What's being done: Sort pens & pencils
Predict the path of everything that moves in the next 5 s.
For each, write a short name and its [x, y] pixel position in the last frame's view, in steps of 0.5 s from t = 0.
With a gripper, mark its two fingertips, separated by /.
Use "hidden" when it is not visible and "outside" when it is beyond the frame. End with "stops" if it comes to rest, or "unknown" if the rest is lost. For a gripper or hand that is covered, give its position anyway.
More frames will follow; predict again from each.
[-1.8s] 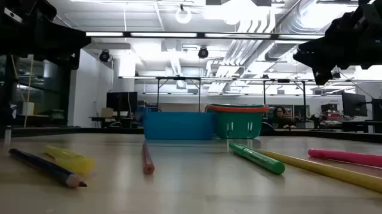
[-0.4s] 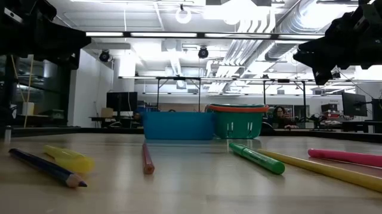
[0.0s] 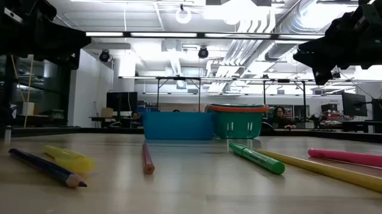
robot's left gripper: [91, 40]/[87, 37] [91, 40]/[87, 37] [91, 39]/[87, 36] [93, 10]/[90, 6] outside outside outside outside outside outside outside
robot's right gripper: [298, 50]/[293, 58] [298, 50]/[293, 58] [298, 50]/[293, 58] [292, 34]/[290, 44] [302, 11]/[298, 22] outside outside outside outside outside outside/[270, 2]

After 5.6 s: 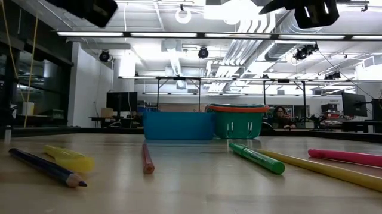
robot's left gripper: [87, 19]/[79, 15] [99, 54]/[90, 52] [87, 84]/[76, 83] [72, 102]/[60, 101] [87, 110]/[75, 111] [72, 117]/[58, 116] [67, 131]/[53, 131] [62, 139]/[48, 139] [58, 144]/[45, 145] [57, 147]/[44, 147] [56, 148]/[43, 148]
robot's right gripper: outside/[259, 15] [267, 22]/[276, 37] [273, 28]/[282, 42] [272, 33]/[281, 45] [273, 34]/[282, 46] [276, 38]/[285, 49] [277, 39]/[286, 50] [276, 39]/[285, 50] stops

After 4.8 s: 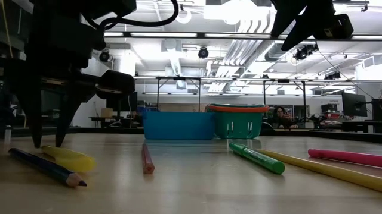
yellow pen: [70, 159] [70, 159] [70, 159] [70, 159] [68, 159] [65, 160] [63, 160] [63, 160] [86, 141] [127, 108] [187, 65]
dark blue pencil: [48, 168] [48, 168] [48, 168] [48, 168] [46, 169] [42, 169] [39, 169] [39, 169] [38, 170] stops
robot's left gripper: [57, 147]/[44, 148] [57, 148]/[44, 148] [57, 150]/[44, 150] [57, 151]/[44, 151] [56, 151]/[48, 151] [52, 151]/[47, 151] [52, 151]/[47, 151] [51, 151]/[48, 151] [47, 148]/[43, 148] [102, 114]/[100, 114] [156, 77]/[155, 77]

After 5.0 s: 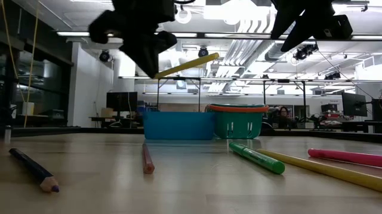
yellow pen: [187, 65] [187, 71] [188, 76] [187, 82] [186, 93] [185, 97] [183, 99] [183, 99] hidden hidden hidden
robot's left gripper: [156, 77]/[155, 77] [164, 78]/[163, 78] [164, 81]/[163, 81] [164, 88]/[164, 88] [161, 97]/[161, 97] [161, 100]/[161, 100] [159, 100]/[159, 100] [159, 100]/[159, 100] [159, 100]/[159, 100] [162, 98]/[161, 98] [158, 95]/[156, 94]
robot's right gripper: [274, 41]/[282, 51] [265, 34]/[273, 46] stops

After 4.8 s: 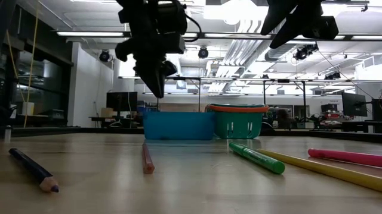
robot's left gripper: [161, 96]/[159, 96] [152, 91]/[148, 91] [142, 75]/[138, 74] [141, 12]/[138, 10] [120, 6]/[117, 3] [103, 9]/[99, 7] [97, 9]/[93, 7] [91, 9]/[87, 7] [87, 10]/[83, 8] [74, 4]/[70, 2] outside
robot's right gripper: [263, 37]/[271, 48] [263, 37]/[271, 48] [265, 34]/[273, 46] [246, 14]/[253, 29] [236, 25]/[245, 42] [278, 47]/[291, 62] [339, 33]/[353, 43] [363, 77]/[380, 84] [359, 115]/[378, 119] [364, 120]/outside [338, 120]/[357, 122]

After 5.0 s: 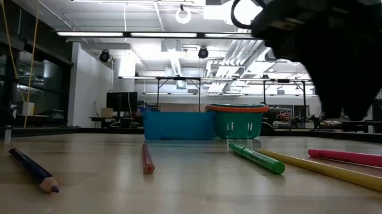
robot's right gripper: [338, 120]/[357, 122] [330, 121]/[348, 122] [316, 55]/[333, 62] outside outside outside outside/[297, 6] outside [320, 35]/[329, 49] [325, 65]/[336, 74] [351, 92]/[367, 97]

